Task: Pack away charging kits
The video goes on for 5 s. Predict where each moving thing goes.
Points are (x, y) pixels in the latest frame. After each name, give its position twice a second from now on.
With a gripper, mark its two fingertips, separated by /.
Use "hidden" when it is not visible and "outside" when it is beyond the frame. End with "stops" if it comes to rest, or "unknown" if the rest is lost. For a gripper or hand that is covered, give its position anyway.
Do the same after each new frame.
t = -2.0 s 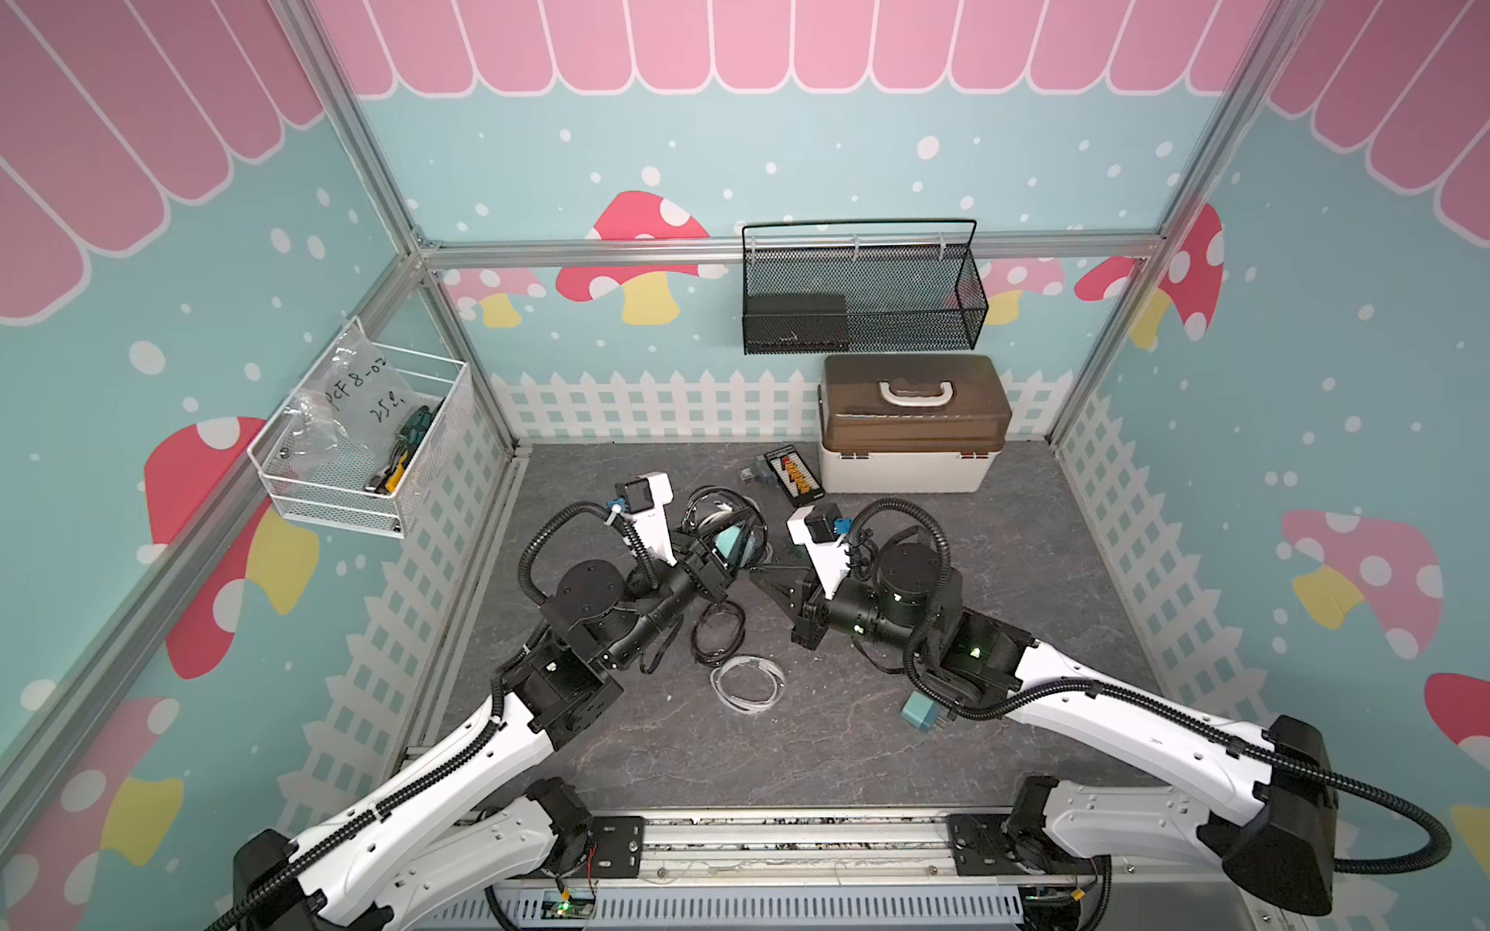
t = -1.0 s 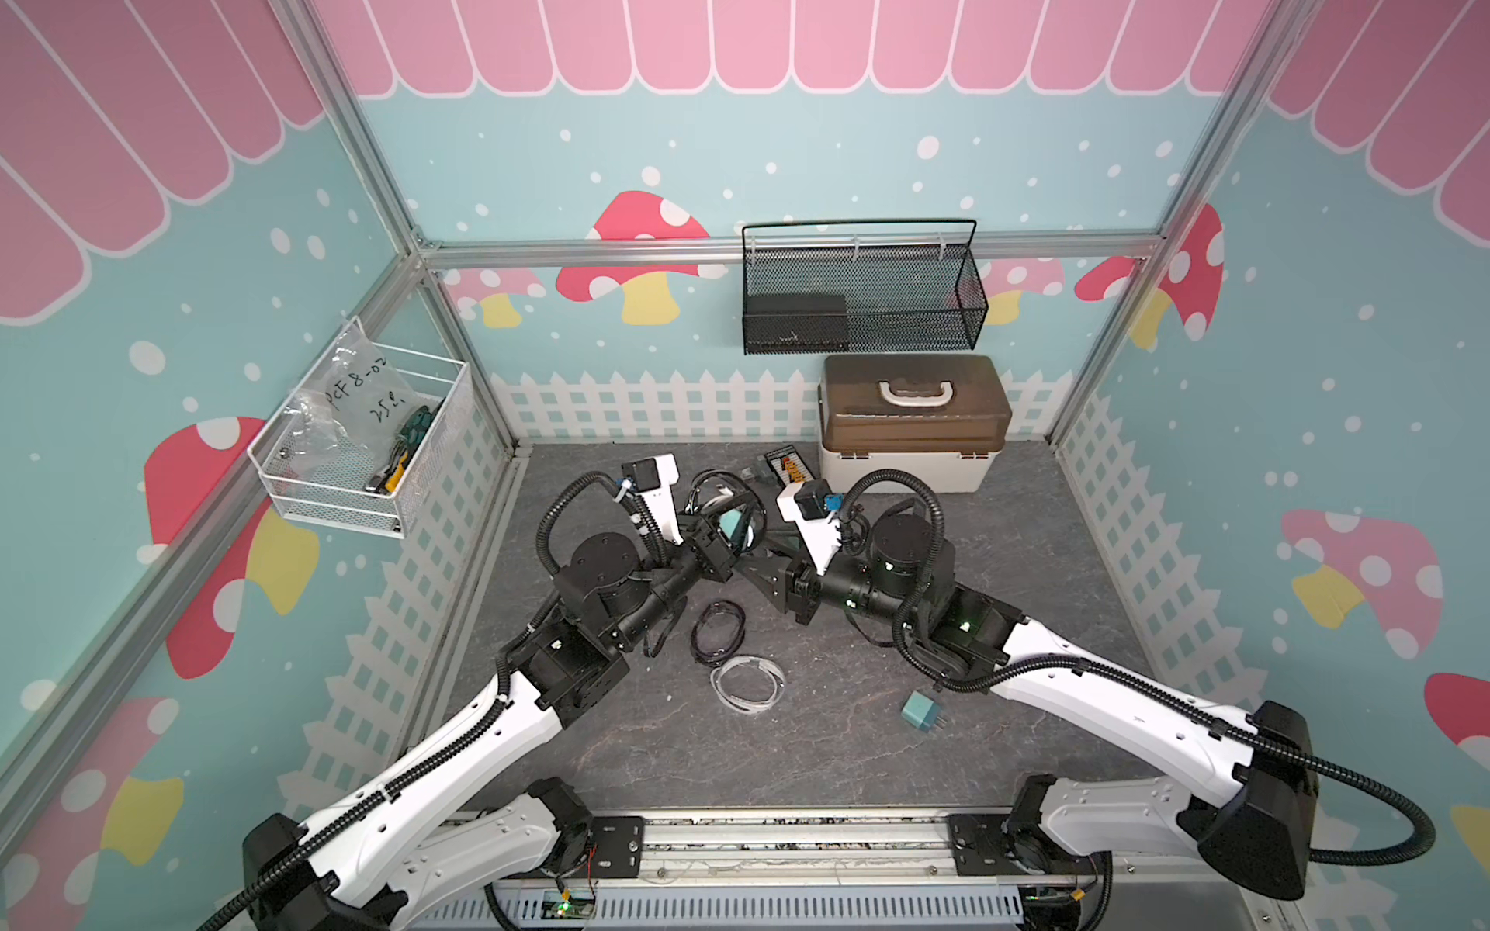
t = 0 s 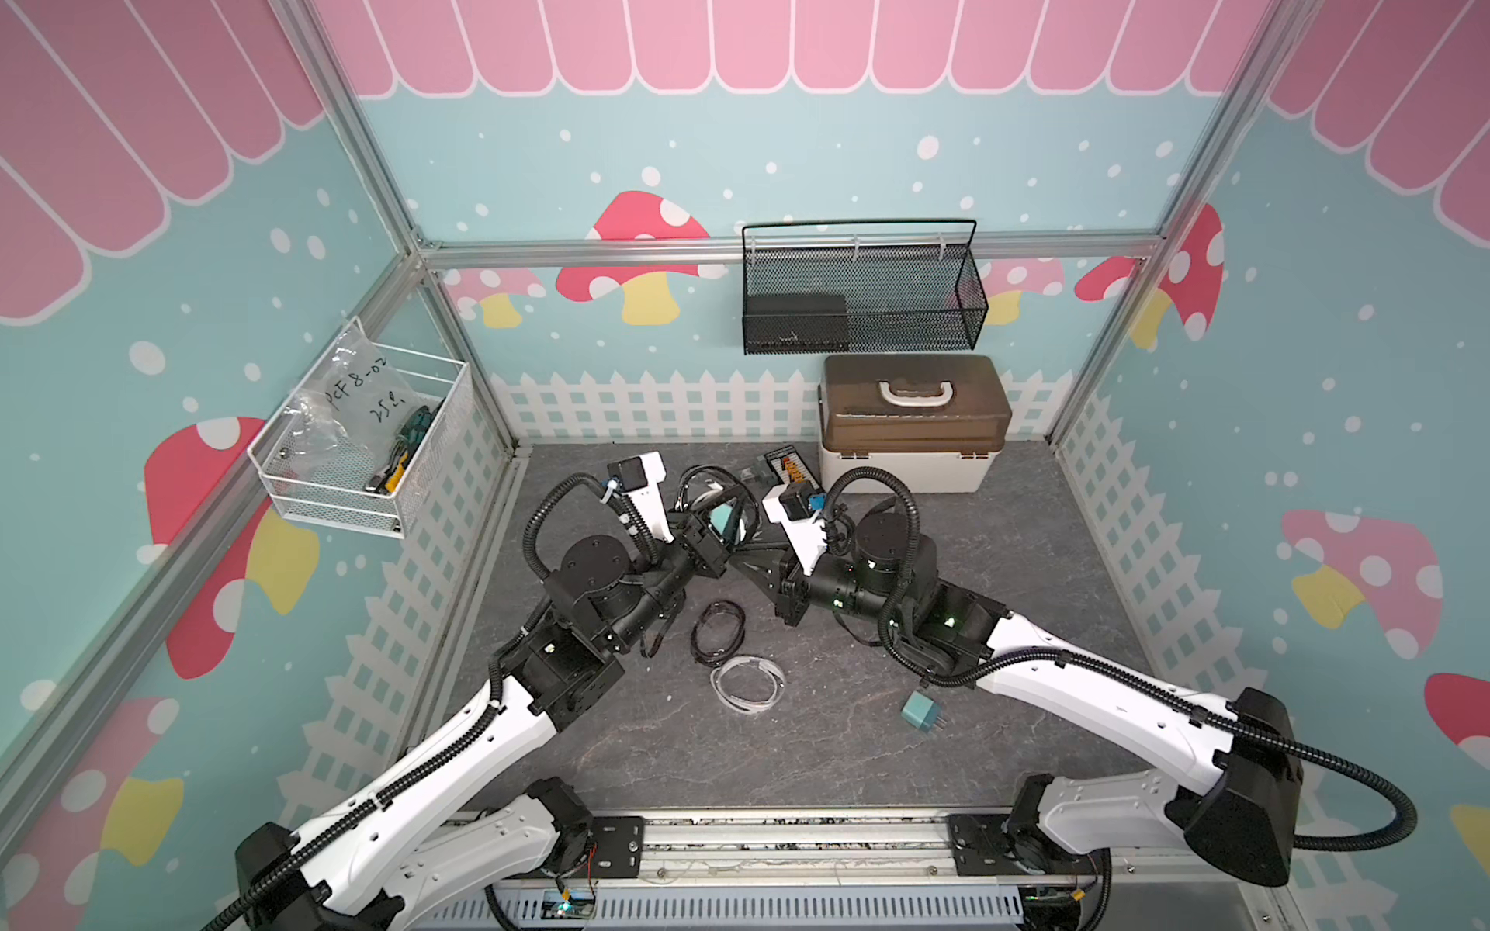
black-rimmed clear pouch holding a charger and cable: (717, 507) (713, 517) (693, 554) (687, 546) (687, 542) (685, 544) (685, 528) (694, 533) (719, 524) stops
robot's left gripper: (730, 491)/(742, 491) (728, 495)/(740, 494) (708, 543)/(719, 540) (708, 538)/(715, 536) (707, 542)/(717, 540) (707, 546)/(718, 545) (703, 530)/(715, 528) (713, 536)/(727, 538) (735, 527)/(750, 531) stops
robot's right gripper: (729, 558)/(734, 552) (731, 558)/(732, 557) (725, 594)/(725, 593) (715, 573)/(716, 572) (721, 575)/(722, 573) (728, 580)/(729, 579) (734, 574)/(735, 573) (755, 569)/(768, 553) (734, 598)/(752, 567) (734, 572)/(742, 562) (738, 565)/(739, 564)

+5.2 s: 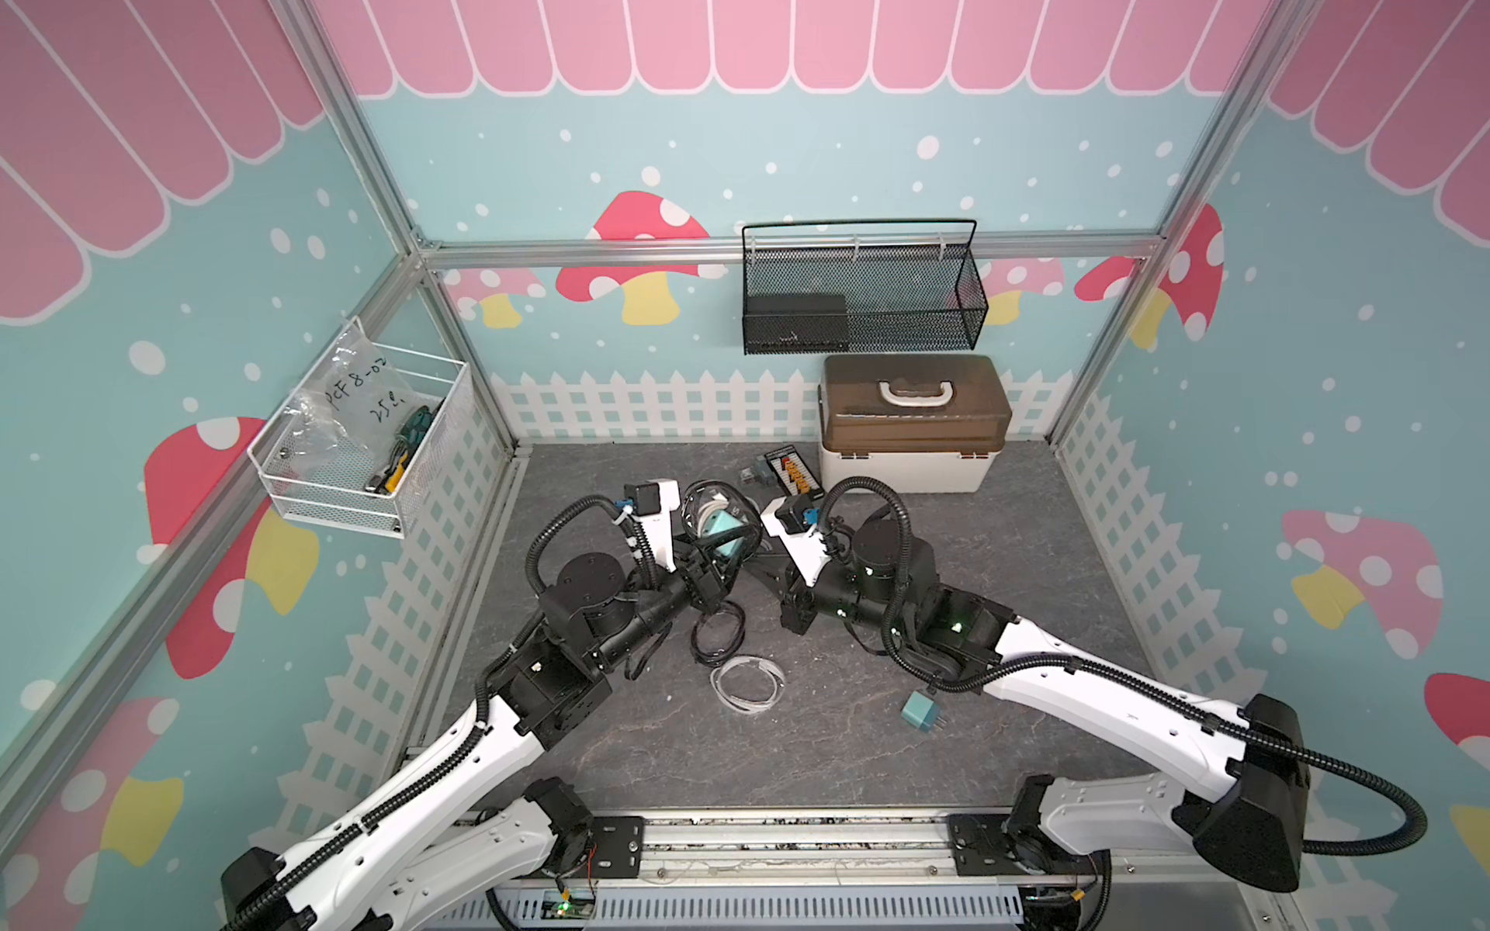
black-rimmed clear pouch holding a charger and cable: (719, 524) (722, 538) (738, 554) (769, 558) (792, 537) (812, 505) (812, 496) (800, 490) (782, 501) (765, 525) (768, 547)
robot's left gripper: (736, 526)/(751, 530) (738, 542)/(752, 548) (753, 561)/(766, 568) (791, 571)/(804, 582) (812, 560)/(825, 574) (800, 548)/(828, 588) (807, 505)/(835, 539) (805, 472)/(821, 492) (798, 484)/(808, 493) (777, 517)/(788, 526) (774, 541)/(788, 551)
robot's right gripper: (745, 562)/(746, 560) (754, 557)/(755, 556) (768, 548)/(768, 547) (785, 526)/(786, 525) (809, 513)/(811, 512) (830, 470)/(832, 469) (827, 471)/(828, 471) (813, 474)/(814, 474) (805, 481)/(806, 480) (794, 497)/(795, 496) (807, 515)/(808, 514)

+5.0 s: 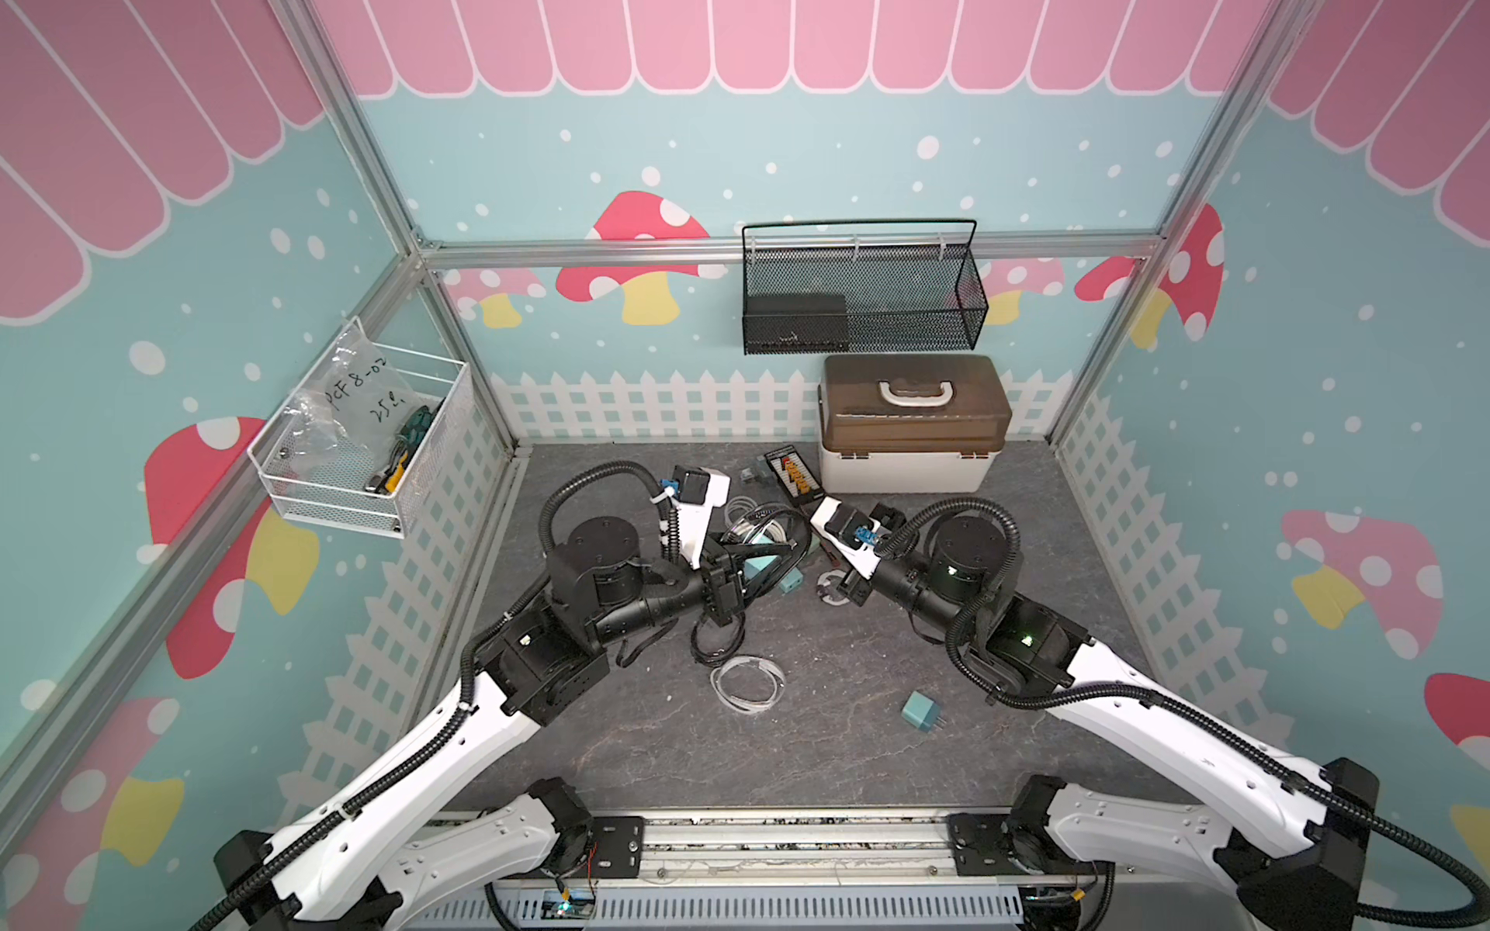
black-rimmed clear pouch holding a charger and cable: (768, 547) (779, 563) (786, 569) (743, 562) (588, 566) (591, 602) (589, 628) (587, 626) (585, 624) hidden hidden
robot's left gripper: (774, 541)/(788, 551) (793, 559)/(807, 567) (800, 572)/(814, 579) (741, 554)/(756, 556) (587, 571)/(596, 559) (595, 611)/(606, 589) (546, 646)/(569, 597) (711, 634)/(760, 617) (707, 649)/(758, 648) (610, 631)/(656, 612) (613, 636)/(658, 616)
robot's right gripper: (807, 515)/(808, 514) (825, 520)/(826, 518) (818, 524)/(818, 522) (812, 516)/(833, 477) (843, 521)/(903, 491) (837, 548)/(887, 543) (844, 560)/(892, 558) (844, 564)/(885, 564) (856, 597)/(884, 597) (745, 726)/(755, 719) (739, 716)/(747, 712)

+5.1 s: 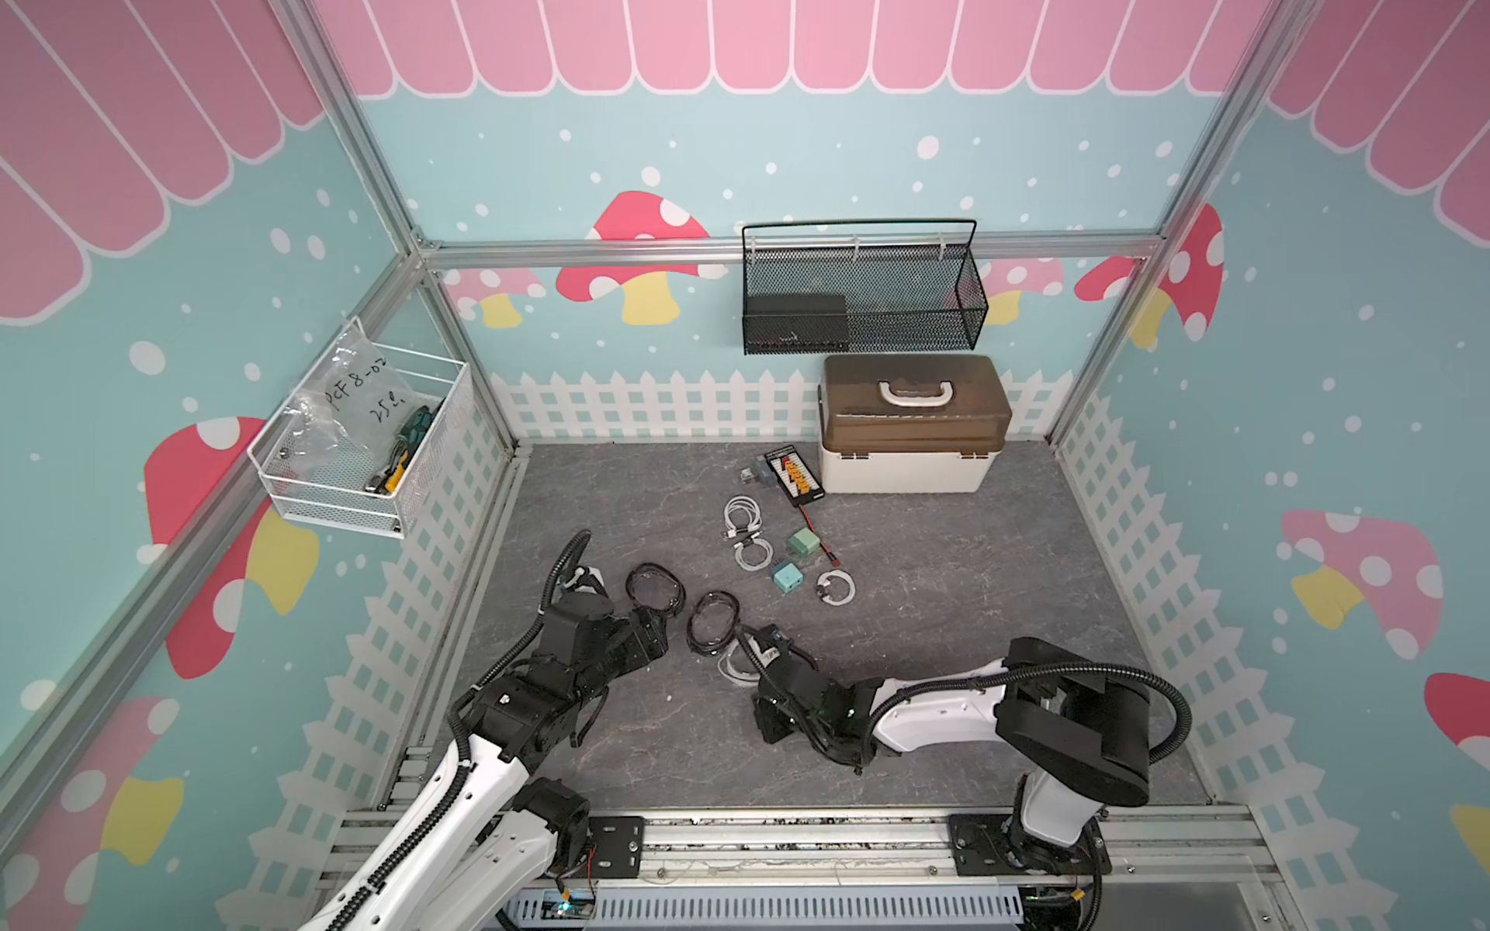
grey-rimmed clear pouch: (747, 659) (756, 625) (757, 620) (757, 621) (757, 621) (756, 621) (755, 621) (764, 626) (768, 630) (781, 631) (796, 631)
small coiled white cable: (834, 587) (834, 587) (834, 587) (834, 587) hidden hidden (834, 587) (834, 587) (846, 599) (840, 615) (829, 631)
robot's left gripper: (616, 635)/(662, 615) (645, 636)/(690, 626) (718, 618)/(764, 623) (776, 596)/(811, 607) (762, 604)/(787, 615) (772, 610)/(779, 613) (770, 605)/(770, 605) (766, 602)/(766, 602) (762, 612)/(763, 612) (785, 601)/(786, 601) (801, 609)/(801, 609)
robot's right gripper: (753, 701)/(760, 697) (785, 642)/(794, 640) (825, 594)/(841, 593) (878, 579)/(898, 583) (874, 589)/(894, 592) (873, 591)/(893, 594) (864, 599)/(883, 602) (841, 587)/(862, 587) (859, 596)/(860, 596) (838, 619)/(839, 619) (841, 630)/(842, 630)

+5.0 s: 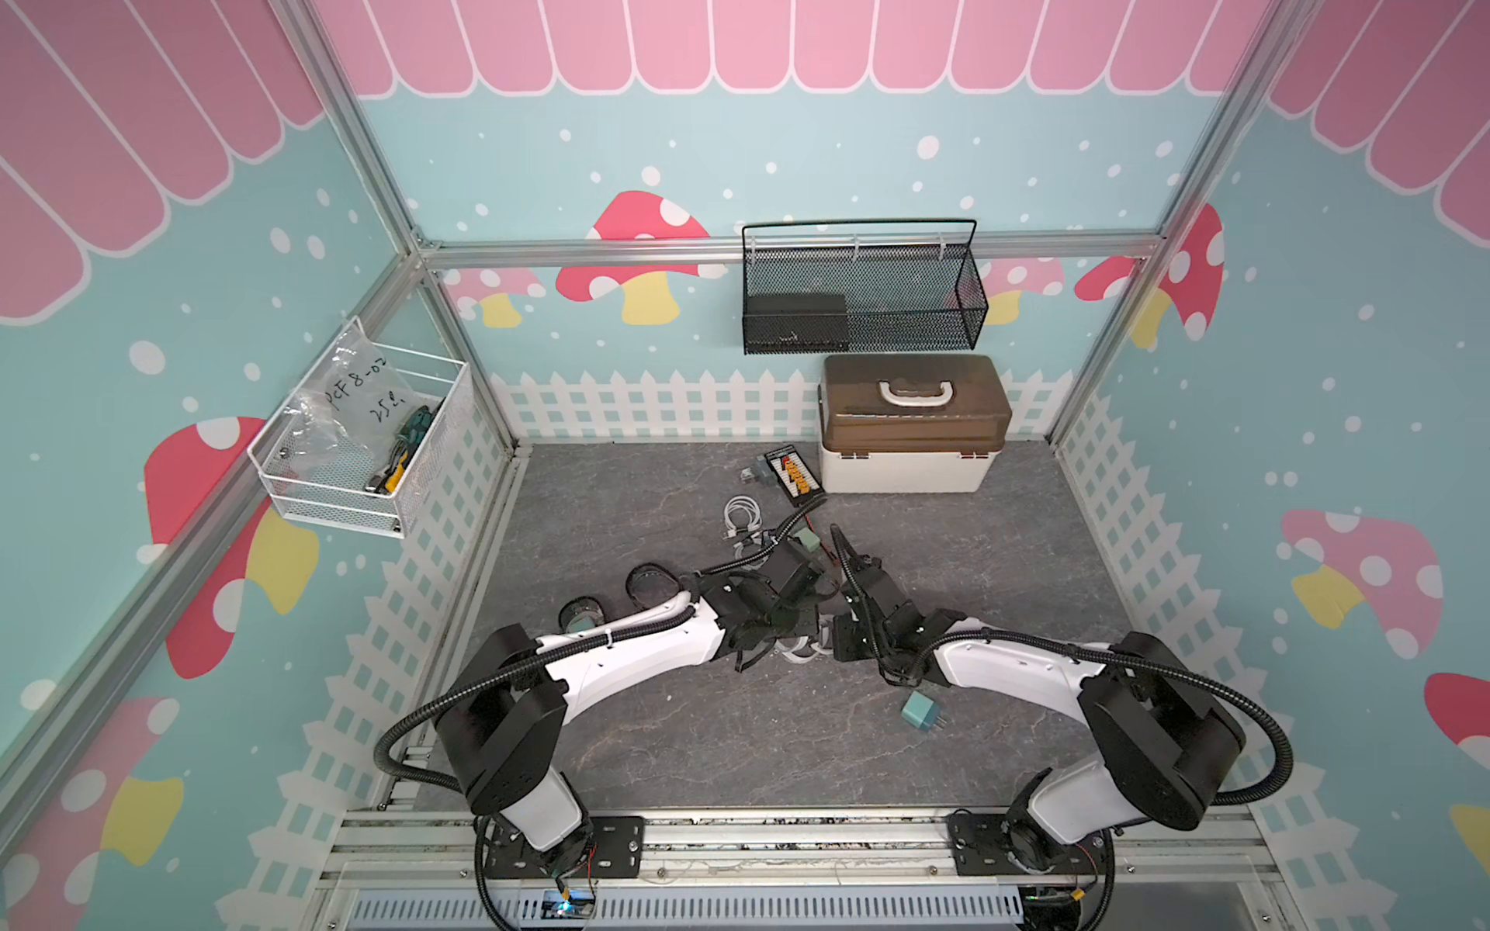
grey-rimmed clear pouch: (796, 631) (811, 631) (814, 630) (808, 628) (802, 626) (800, 627) (798, 628) (808, 640) (819, 650) (833, 650) (834, 646)
robot's left gripper: (801, 609)/(801, 609) (827, 615)/(828, 615) (824, 610)/(824, 609) (795, 608)/(795, 608) (793, 604)/(793, 604) (789, 607)/(790, 607) (790, 608)/(791, 608) (807, 615)/(807, 615) (818, 630)/(819, 630) stops
robot's right gripper: (841, 630)/(842, 630) (836, 623)/(837, 623) (840, 622)/(843, 622) (839, 615)/(867, 613) (877, 677)/(919, 674) (883, 712)/(923, 707) (882, 719)/(915, 713) (874, 692)/(896, 688) (834, 639)/(855, 637) stops

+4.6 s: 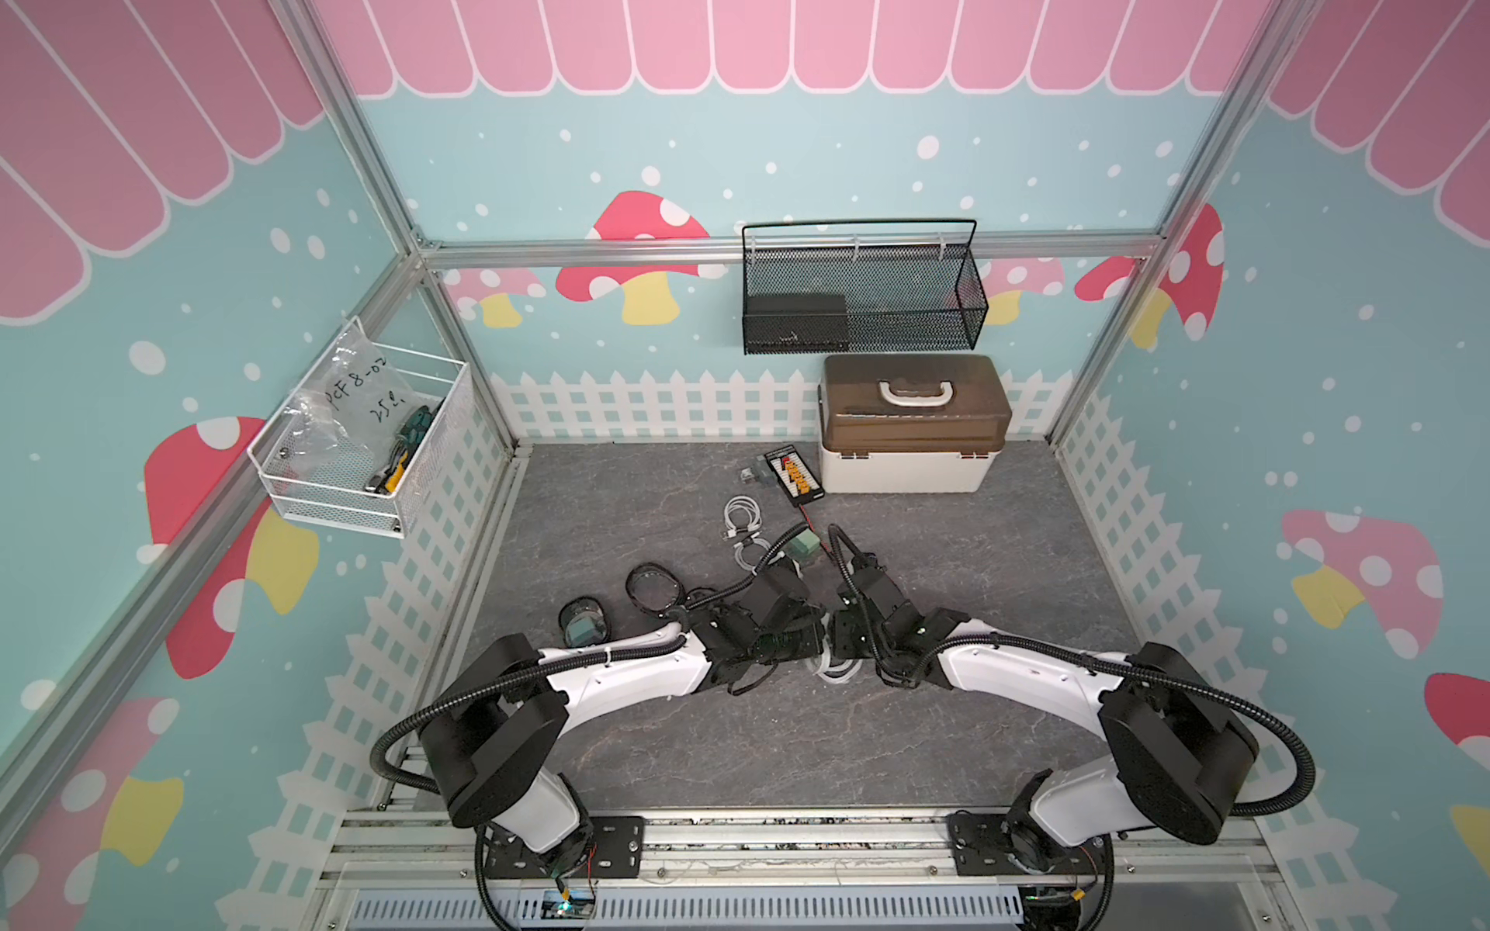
robot's left gripper: (822, 630)/(822, 630) (826, 625)/(826, 625) (823, 629)/(823, 628) (825, 627)/(825, 627) (828, 631)/(829, 631) (801, 626)/(835, 619) (757, 631)/(795, 623) (764, 639)/(801, 631) (781, 644)/(817, 636) stops
robot's right gripper: (831, 629)/(851, 629) (826, 637)/(846, 636) (823, 633)/(856, 633) (868, 639)/(900, 642) (837, 638)/(863, 638) (853, 630)/(880, 631) (829, 626)/(862, 624) (845, 645)/(863, 645) (843, 643)/(852, 642) (843, 647)/(855, 647) (842, 630)/(872, 631)

